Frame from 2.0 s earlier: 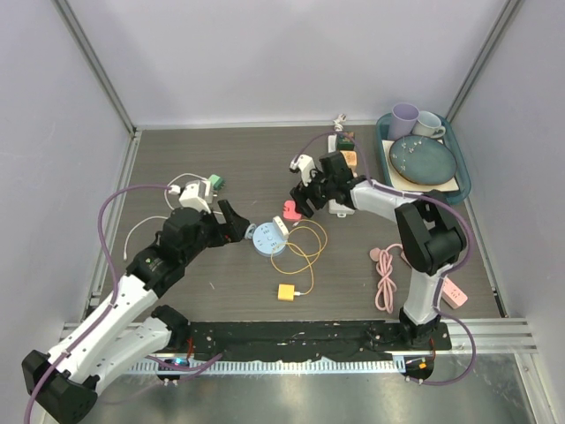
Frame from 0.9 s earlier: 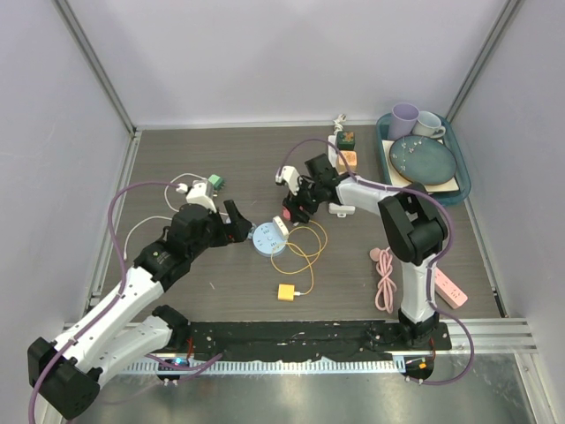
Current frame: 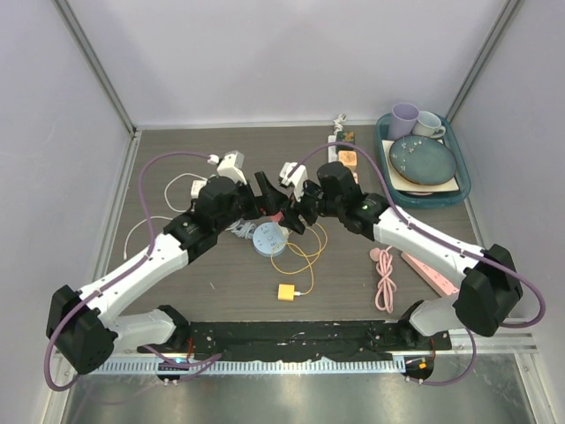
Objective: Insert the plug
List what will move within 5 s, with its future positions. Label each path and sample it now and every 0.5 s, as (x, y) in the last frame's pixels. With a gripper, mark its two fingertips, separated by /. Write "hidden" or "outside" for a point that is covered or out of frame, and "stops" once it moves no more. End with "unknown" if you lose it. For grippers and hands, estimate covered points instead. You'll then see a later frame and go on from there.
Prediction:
pink square plug adapter: (281, 214) (283, 212) (283, 211) (284, 211) (285, 210) (286, 208) (285, 207) (281, 209) (279, 208) (272, 208) (270, 207)
robot's left gripper: (261, 199)/(285, 195) (265, 206)/(283, 203) (270, 207)/(275, 204) (272, 202)/(273, 201) (269, 203)/(271, 200) (270, 209)/(275, 195) (275, 203)/(275, 201) (272, 205)/(272, 202) (269, 204)/(269, 201) (261, 202)/(262, 200) (261, 203)/(261, 200)
robot's right gripper: (281, 220)/(291, 200) (281, 219)/(293, 199) (282, 225)/(294, 206) (282, 224)/(294, 205) (282, 221)/(294, 202) (281, 218)/(293, 198) (281, 219)/(293, 199) (279, 221)/(290, 201) (277, 220)/(289, 201) (277, 214)/(296, 197) (280, 203)/(289, 205)

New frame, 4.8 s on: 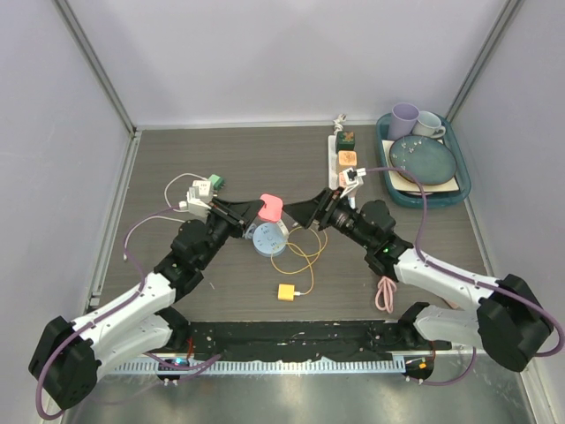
pink square plug adapter: (270, 208) (270, 207) (270, 205) (270, 205) (270, 207) (264, 209) (261, 221) (262, 233) (262, 236) stops
robot's left gripper: (260, 203)/(261, 200) (261, 202)/(261, 200) (261, 200)/(262, 198) (260, 200)/(261, 198) (245, 210)/(254, 197) (214, 216)/(232, 205) (193, 229)/(221, 216) (157, 226)/(190, 214) (148, 229)/(181, 217) stops
robot's right gripper: (284, 206)/(297, 204) (277, 201)/(281, 206) (273, 206)/(273, 211) (273, 206)/(273, 208) (275, 206)/(275, 207) (275, 196)/(277, 196) (260, 221)/(265, 218) (259, 235)/(264, 231) (258, 235)/(263, 232) stops

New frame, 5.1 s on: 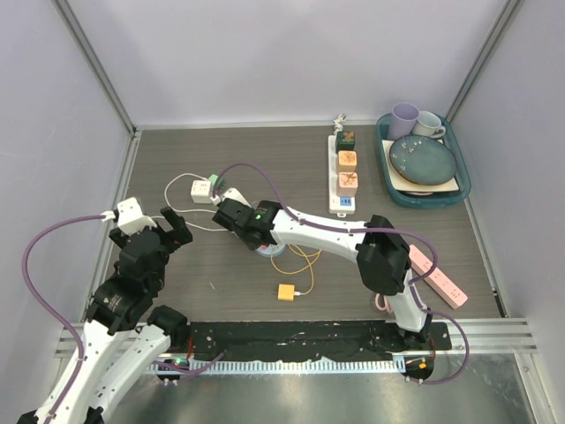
robot's left gripper: (148, 230)/(181, 217) (149, 230)/(181, 217) (149, 230)/(181, 217) (149, 230)/(182, 217) (149, 230)/(182, 217) (149, 230)/(182, 217) (155, 229)/(188, 217) (168, 229)/(200, 219) (180, 228)/(212, 221) (192, 229)/(223, 225) (199, 232)/(230, 229)
robot's right gripper: (257, 238)/(261, 235) (257, 238)/(262, 234) (259, 238)/(263, 234) (259, 240)/(263, 236) (260, 239)/(265, 235) (255, 243)/(272, 230) (266, 211)/(295, 198) (320, 214)/(349, 211) (302, 247)/(322, 240) (287, 272)/(305, 260) (288, 277)/(306, 264)

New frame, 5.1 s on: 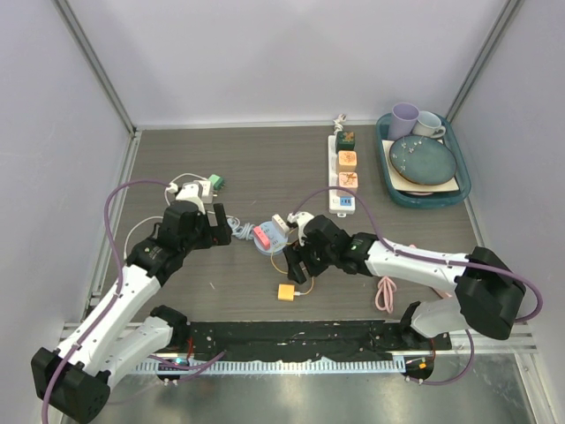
pink square plug adapter: (261, 237) (261, 237) (261, 236) (254, 230) (226, 216) stops
round blue socket hub: (269, 239) (269, 239) (269, 239) hidden (232, 217) stops
slim white plug adapter: (280, 225) (279, 224) (279, 223) hidden hidden (236, 200) stops
yellow charger: (286, 292) (286, 292) (286, 292) (285, 287) (279, 265) (277, 263) (277, 263) (277, 263) (257, 275) (223, 293) (217, 288)
pink power strip: (434, 276) (434, 276) hidden (434, 276) (434, 276) (434, 276) (434, 276) (414, 267) hidden hidden (316, 231)
bundled pink cord: (384, 280) (384, 280) (384, 280) (384, 280) (384, 280) (384, 280) (382, 281) (364, 277) (319, 272) (281, 278) (298, 286)
robot's left gripper: (200, 232)/(230, 229) (199, 231)/(229, 228) (198, 231)/(228, 227) (182, 227)/(213, 220) (165, 226)/(196, 216) (163, 226)/(195, 215) (164, 226)/(195, 216) (164, 226)/(195, 216) (164, 226)/(195, 216) (165, 226)/(196, 216) (170, 227)/(202, 218)
robot's right gripper: (289, 276)/(307, 263) (292, 291)/(308, 275) (290, 279)/(309, 264) (264, 253)/(282, 238) (237, 234)/(254, 218) (316, 231)/(342, 225) (363, 263)/(389, 265) (366, 267)/(367, 267) (292, 248)/(292, 248) (266, 273)/(266, 273) (285, 279)/(287, 276)

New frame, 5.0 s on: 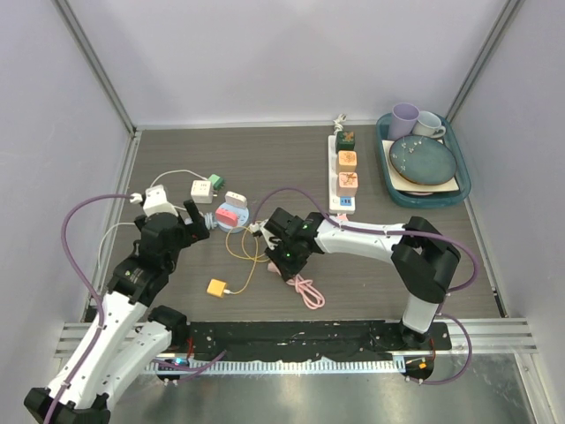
white cube adapter: (202, 192) (202, 192) (202, 192) (202, 192) (201, 186) (206, 181) (223, 197) (258, 208) (271, 215) (283, 213) (292, 212)
robot's left gripper: (171, 228)/(202, 218) (173, 211)/(204, 200) (178, 186)/(206, 178) (189, 193)/(212, 187) (193, 191)/(211, 186) (193, 181)/(212, 175) (211, 202)/(229, 199) (244, 208)/(262, 207) (256, 202)/(271, 217) (280, 202)/(290, 223) (288, 205)/(296, 227)
robot's right gripper: (285, 279)/(288, 276) (280, 274)/(297, 257) (301, 250)/(321, 238) (304, 249)/(324, 238) (304, 249)/(323, 239) (302, 241)/(322, 232) (298, 253)/(318, 245) (275, 235)/(293, 219) (297, 203)/(318, 195) (296, 202)/(313, 199) (292, 209)/(304, 207)

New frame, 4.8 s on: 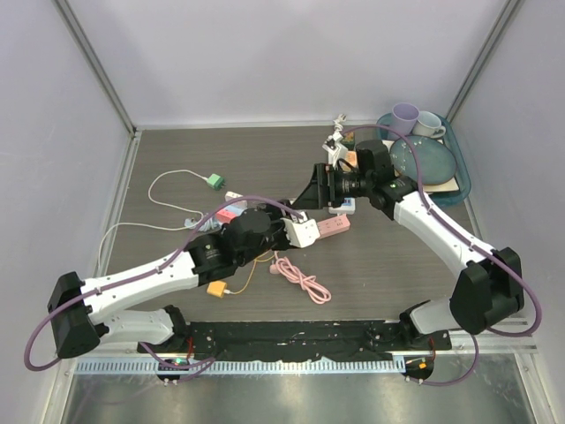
white cube adapter: (291, 212) (293, 212) (297, 211) (307, 212) (308, 211) (311, 213) (314, 218) (317, 224) (323, 223) (347, 209) (358, 210)
robot's left gripper: (286, 203)/(295, 225) (289, 205)/(297, 227) (271, 200)/(294, 227) (282, 205)/(310, 226) (293, 204)/(319, 222) (303, 207)/(318, 219) (304, 212)/(317, 228) (310, 218)/(320, 237) (309, 217)/(321, 238) (291, 212)/(312, 236) (278, 216)/(303, 230)
robot's right gripper: (293, 206)/(306, 204) (294, 213)/(301, 211) (299, 210)/(310, 208) (303, 214)/(316, 213) (303, 212)/(315, 212) (307, 210)/(322, 210) (309, 210)/(326, 207) (309, 226)/(324, 224) (312, 226)/(323, 225) (342, 208)/(359, 208) (353, 208)/(372, 209)

